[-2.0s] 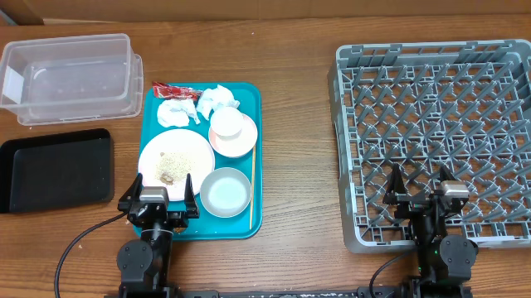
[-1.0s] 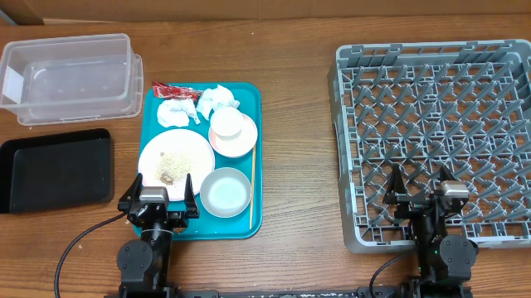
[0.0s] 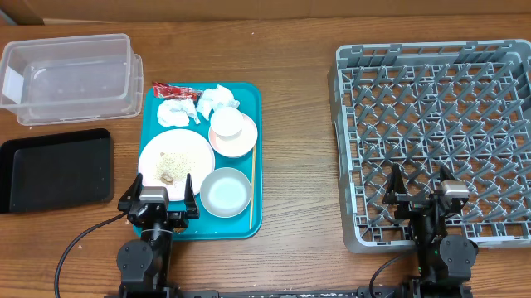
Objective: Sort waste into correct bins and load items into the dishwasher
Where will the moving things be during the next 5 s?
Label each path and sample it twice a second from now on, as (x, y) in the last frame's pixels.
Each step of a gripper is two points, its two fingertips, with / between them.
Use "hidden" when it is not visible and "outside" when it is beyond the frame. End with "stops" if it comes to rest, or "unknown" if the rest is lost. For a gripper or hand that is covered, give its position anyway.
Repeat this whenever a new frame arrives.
robot's left gripper: (143, 175)/(188, 175) (143, 175)/(188, 175) (143, 175)/(188, 175) (154, 173)/(197, 176) (201, 179)/(225, 191) (183, 194)/(217, 191) (192, 190)/(226, 183) (180, 206)/(215, 189) (188, 209)/(225, 197) (187, 197)/(218, 187) (187, 148)/(207, 139)

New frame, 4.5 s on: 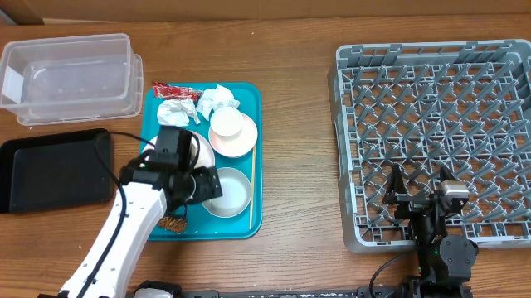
red wrapper: (177, 91) (177, 91) (177, 91) (177, 91) hidden hidden hidden hidden (169, 56) (103, 23) (66, 25)
crumpled white napkin: (177, 113) (177, 113) (177, 113) (177, 113) (177, 113) (177, 113) (182, 113) (183, 109) (180, 88) hidden hidden
robot's left gripper: (187, 197)/(218, 187) (187, 148)/(207, 139) (177, 127)/(204, 112) (161, 100)/(195, 79) (175, 111)/(205, 90) (182, 112)/(204, 93) (191, 104)/(194, 101) (199, 102)/(199, 102) (190, 77)/(190, 77) (132, 48)/(132, 47) (79, 44)/(79, 44)

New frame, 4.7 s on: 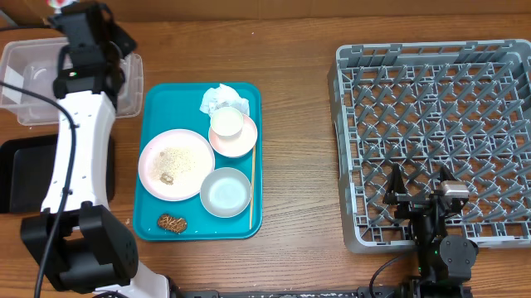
red wrapper: (70, 7) (63, 37) (56, 68) (56, 68) (56, 68) (56, 68) (56, 68) (56, 68) hidden hidden hidden
crumpled white napkin: (224, 100) (224, 100) (224, 100) (224, 100) (224, 100) (223, 95) (221, 83) (218, 72) (168, 72) (117, 73) (107, 73)
robot's left gripper: (105, 37)/(105, 37) (74, 59)/(84, 46) (87, 67)/(110, 39) (153, 55)/(178, 35) (188, 77)/(222, 63) (194, 108)/(226, 94) (209, 105)/(215, 102) (202, 57)/(202, 57) (109, 34)/(109, 33) (72, 76)/(101, 47) (90, 77)/(117, 45)

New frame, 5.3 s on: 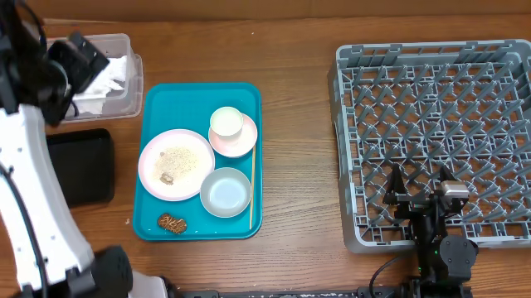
large pale pink plate: (176, 165) (176, 165) (176, 165) (176, 165) (176, 165) (176, 165) (176, 165) (176, 165) (176, 165) (169, 178) (165, 179)
grey bowl: (226, 192) (226, 192) (226, 192) (226, 192) (231, 205) (231, 208) stops
leftover white rice: (176, 164) (176, 164) (176, 164) hidden hidden hidden hidden (176, 164) (176, 164) (168, 177) hidden
robot's left gripper: (72, 105)/(103, 65) (77, 152)/(109, 107) (162, 154)/(169, 148) (194, 172)/(194, 172) (214, 183)/(214, 183) (196, 185)/(222, 172) (195, 186)/(219, 179) (200, 183)/(219, 180) (202, 181)/(215, 179) (206, 181)/(209, 181) (206, 177)/(206, 177)

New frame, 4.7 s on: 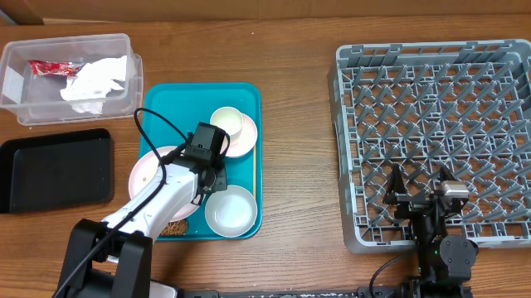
large pale pink plate: (166, 184) (165, 175) (164, 166) (154, 159) (116, 146) (84, 150) (64, 160) (50, 160) (42, 147) (41, 142) (42, 148)
leftover white rice: (165, 182) hidden hidden hidden (93, 157) (82, 164) (65, 174) (58, 182) stops
robot's left gripper: (207, 181)/(207, 181) (204, 167)/(204, 167) (197, 153)/(197, 153) (189, 144)/(189, 144) (148, 115)/(149, 115) (87, 115)/(88, 115) (80, 123)/(80, 123) (40, 129)/(40, 129) (24, 123)/(24, 123) (22, 125)/(22, 124) (27, 128)/(27, 127)

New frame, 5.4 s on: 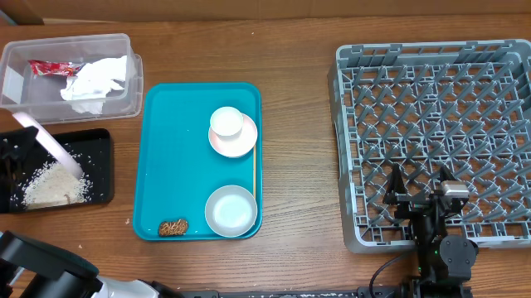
large pale pink plate: (48, 146) (98, 148) (147, 150) (165, 154) (171, 156) (175, 158) stops
robot's left gripper: (34, 128)/(34, 128) (79, 106)/(79, 106) (172, 128)/(172, 128) (195, 139)/(195, 139) (191, 141)/(199, 140) (177, 141)/(204, 135) (146, 173)/(190, 151) (153, 223)/(185, 192) (168, 243)/(179, 212) stops

